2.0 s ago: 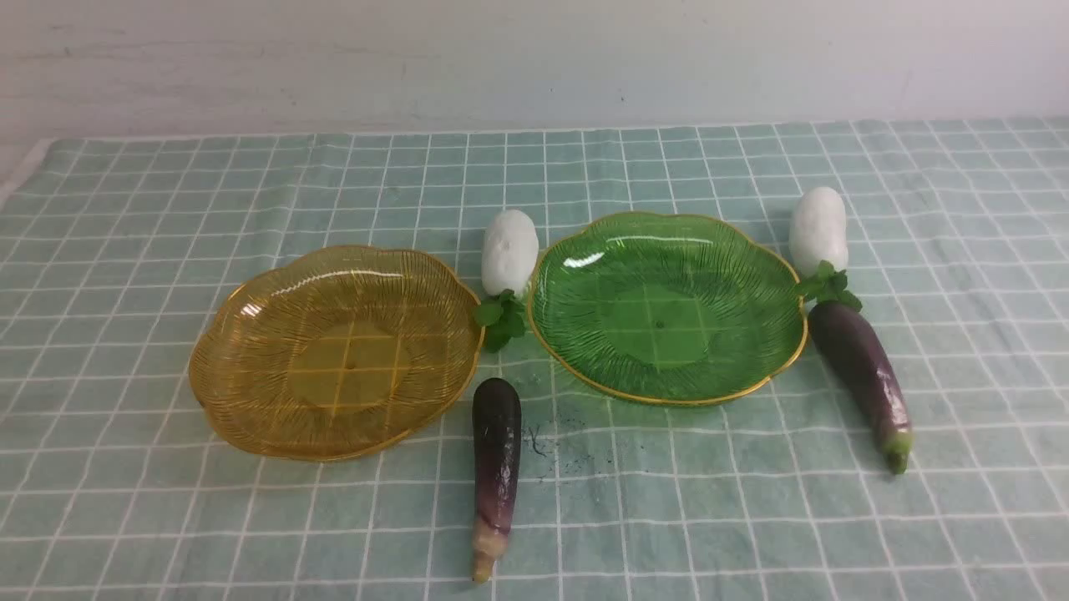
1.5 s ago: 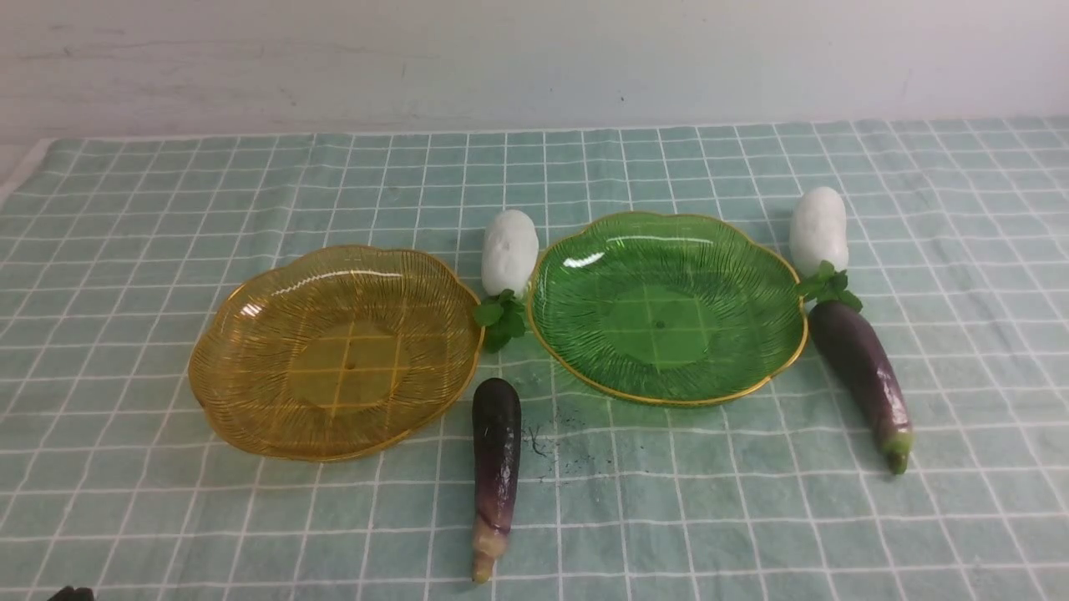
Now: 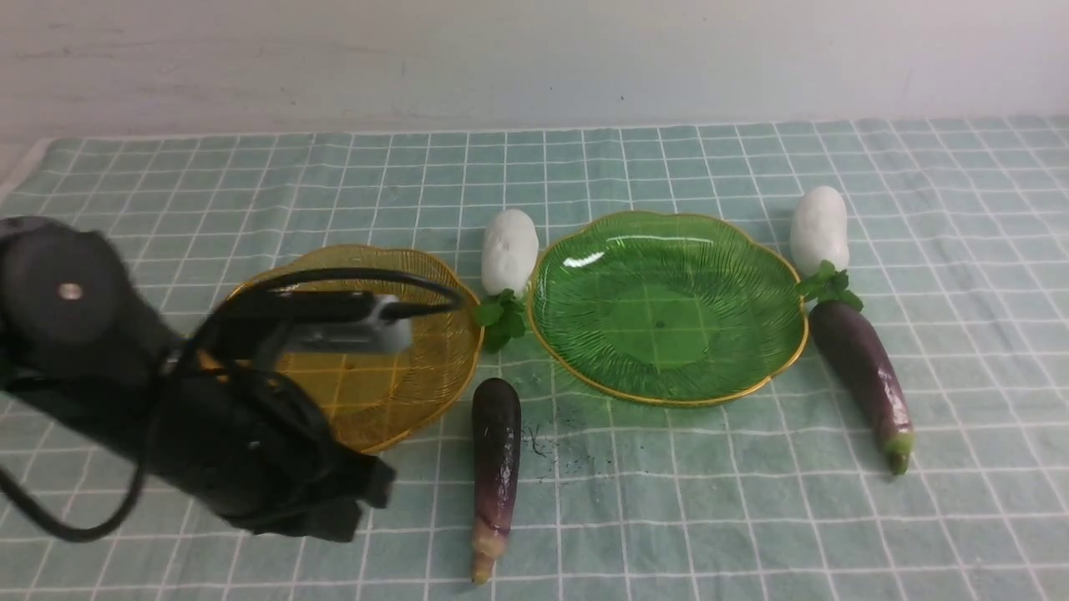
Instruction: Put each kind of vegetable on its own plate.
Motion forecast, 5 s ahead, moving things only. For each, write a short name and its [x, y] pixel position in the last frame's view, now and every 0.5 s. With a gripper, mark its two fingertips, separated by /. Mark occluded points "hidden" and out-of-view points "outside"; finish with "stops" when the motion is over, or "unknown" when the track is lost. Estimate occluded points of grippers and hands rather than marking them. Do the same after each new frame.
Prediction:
dark purple eggplant with tan stem: [494, 471] [494, 471] [499, 472] [409, 403] [319, 333] [290, 321] [302, 348] [302, 367] stops
purple eggplant with green stem: [864, 377] [864, 377] [864, 377] [864, 377] [864, 377] [763, 342] [595, 282] [444, 259] [384, 327] [372, 341] [372, 341]
robot's left gripper: [333, 534]/[333, 534] [480, 482]/[494, 486] [482, 503]/[543, 514] [502, 384]/[535, 392] [313, 308]/[347, 307] [284, 385]/[314, 382] [229, 368]/[290, 367] [168, 241]/[168, 241] [205, 224]/[205, 224] [431, 195]/[432, 195] [476, 207]/[524, 206]
robot's right gripper: outside [1039, 429]/[1039, 429] [1010, 414]/[1010, 414] outside [908, 351]/[949, 347] [869, 414]/[902, 412] [710, 267]/[744, 274] [426, 299]/[459, 305] [406, 289]/[473, 299] [783, 118]/[784, 118] [981, 111]/[981, 111]

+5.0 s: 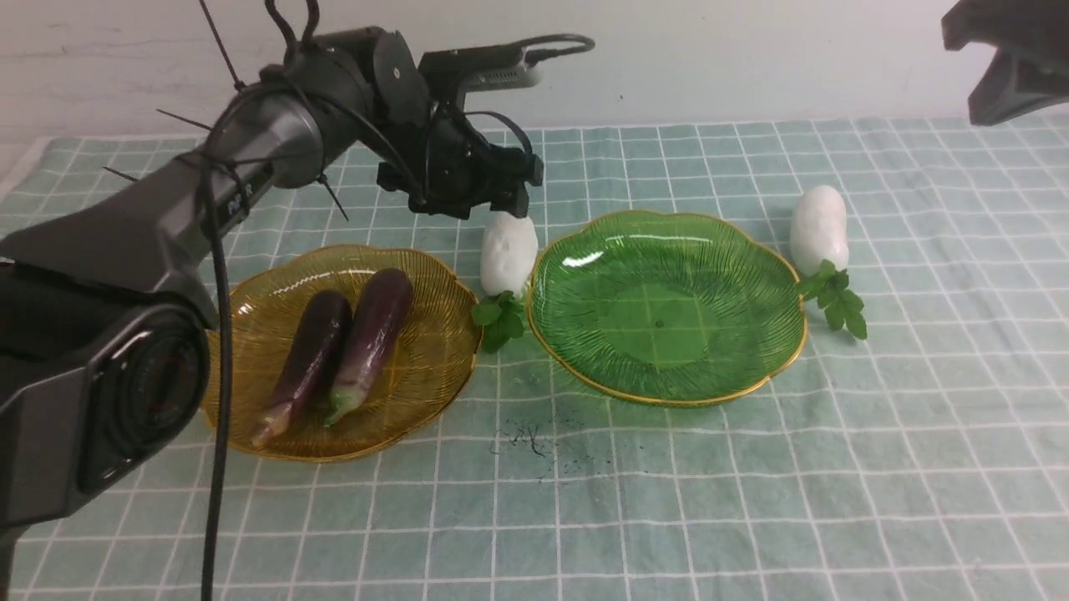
white radish with green leaves: [506, 272] [506, 274] [573, 228] [586, 252] [586, 294] [586, 319] stops
white radish with green leaves: [823, 250] [823, 250] [823, 250] [846, 204] [874, 145] [811, 176] [707, 320] stops
robot's left gripper: [476, 207]/[524, 206] [495, 252]/[538, 247] [528, 156]/[576, 153] [598, 266]/[646, 277] [552, 242]/[599, 254] [487, 55]/[487, 55] [302, 148]/[302, 148] outside outside [45, 454]/[45, 454] [46, 453]/[46, 453]
robot's right gripper: [981, 111]/[981, 111] [964, 111]/[964, 111] [949, 115]/[951, 115] [821, 198]/[877, 207] [833, 223]/[883, 230] [753, 170]/[804, 180] [693, 258]/[756, 263] outside outside outside outside

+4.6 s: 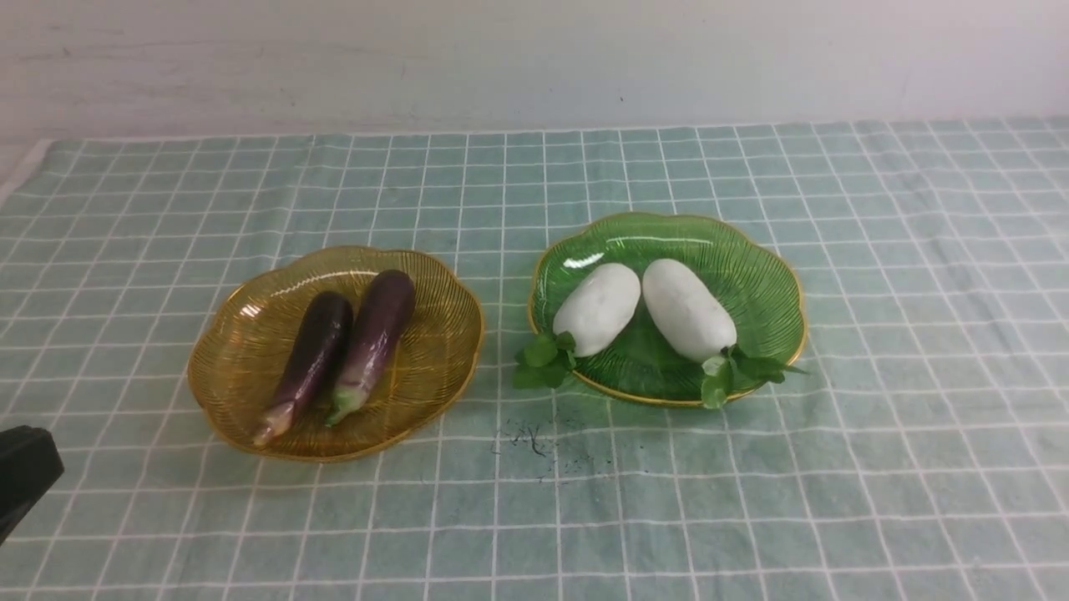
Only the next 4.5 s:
robot's left gripper: [45, 453]/[45, 453] [46, 453]/[46, 453] [40, 542]/[40, 542] outside stops

